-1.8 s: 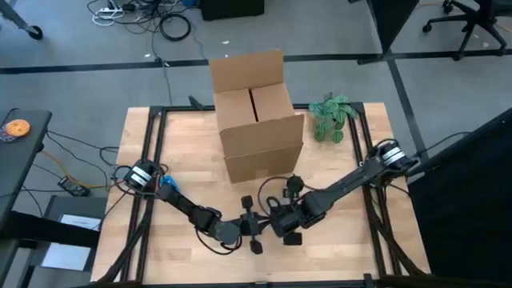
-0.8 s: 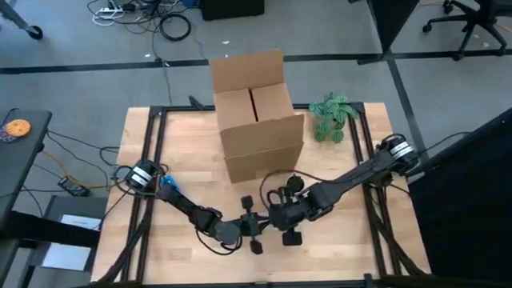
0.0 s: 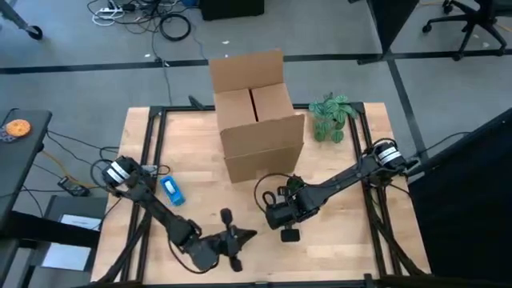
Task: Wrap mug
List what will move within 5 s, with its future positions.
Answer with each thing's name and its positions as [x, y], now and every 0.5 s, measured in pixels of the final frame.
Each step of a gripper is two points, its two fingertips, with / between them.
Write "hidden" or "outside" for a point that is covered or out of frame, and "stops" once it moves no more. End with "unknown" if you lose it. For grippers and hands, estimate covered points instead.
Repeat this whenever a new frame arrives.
bubble-wrapped mug: [285, 218] [285, 218] [285, 218] [285, 218] [282, 209] [267, 168] [253, 127] [246, 97] [270, 111] [260, 106] [263, 115]
cardboard box: [256, 118] [256, 118] [256, 118] [256, 118] [256, 118] [256, 118] [256, 118] [256, 119] [257, 119] [260, 129] [262, 133]
left gripper: [257, 231]/[257, 233] [251, 233]/[251, 234] [251, 233]/[251, 235] [251, 233]/[251, 235] [250, 233]/[250, 235] [247, 232]/[247, 233] [243, 230]/[243, 232] [240, 227]/[240, 229] [242, 218]/[242, 219] stops
right gripper: [278, 215]/[278, 218] [277, 212]/[278, 219] [277, 213]/[280, 221] [278, 214]/[282, 224] [276, 207]/[280, 218] [263, 170]/[266, 181] [250, 132]/[251, 144] [244, 103]/[245, 114] [265, 106]/[272, 114] [255, 105]/[261, 112] [257, 114]/[263, 121]

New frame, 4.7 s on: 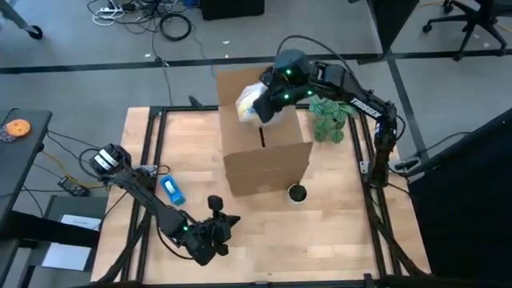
bubble-wrapped mug: [256, 104] [267, 122] [275, 137] [254, 143] hidden hidden hidden hidden hidden hidden hidden
cardboard box: [262, 133] [263, 133] [264, 132] [247, 134] [239, 134] [238, 134] [239, 134] [240, 135] [240, 137] [239, 146] [237, 151]
left gripper: [241, 217]/[241, 218] [241, 217]/[241, 218] [241, 217]/[241, 218] [240, 219]/[240, 220] [240, 219]/[240, 221] [239, 211]/[239, 212] [229, 183]/[230, 184] [229, 152]/[230, 154] [229, 152]/[230, 154] [229, 153]/[230, 154] [225, 161]/[226, 163]
right gripper: [251, 104]/[257, 111] [261, 121]/[267, 127] [269, 135]/[276, 140] [252, 129]/[260, 137] [236, 111]/[232, 121] [236, 152]/[240, 166] [246, 154]/[247, 165] [252, 139]/[253, 144] [286, 82]/[286, 85] [273, 113]/[274, 116] [269, 141]/[270, 144]

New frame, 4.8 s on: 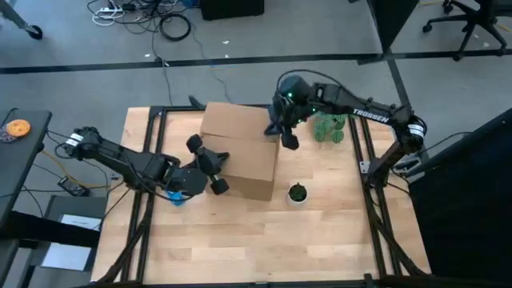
cardboard box: [238, 151] [236, 152] [235, 152] [236, 153] [241, 152] [246, 152] [250, 151] [252, 150] stops
left gripper: [229, 153]/[230, 154] [220, 174]/[221, 176] [212, 195]/[212, 197] [207, 204]/[207, 207] [209, 195]/[209, 197] [211, 186]/[211, 188] [211, 178]/[211, 180] [209, 173]/[209, 175] [206, 169]/[206, 171] [199, 173]/[199, 174] [199, 183]/[199, 184]
right gripper: [265, 132]/[266, 134] [275, 155]/[276, 158] [284, 179]/[285, 181] [291, 193]/[291, 196] [291, 195]/[292, 197] [292, 197]/[292, 199] [295, 194]/[296, 196] [304, 183]/[304, 185] [311, 173]/[311, 175] [312, 165]/[312, 167] [313, 165]/[313, 166]

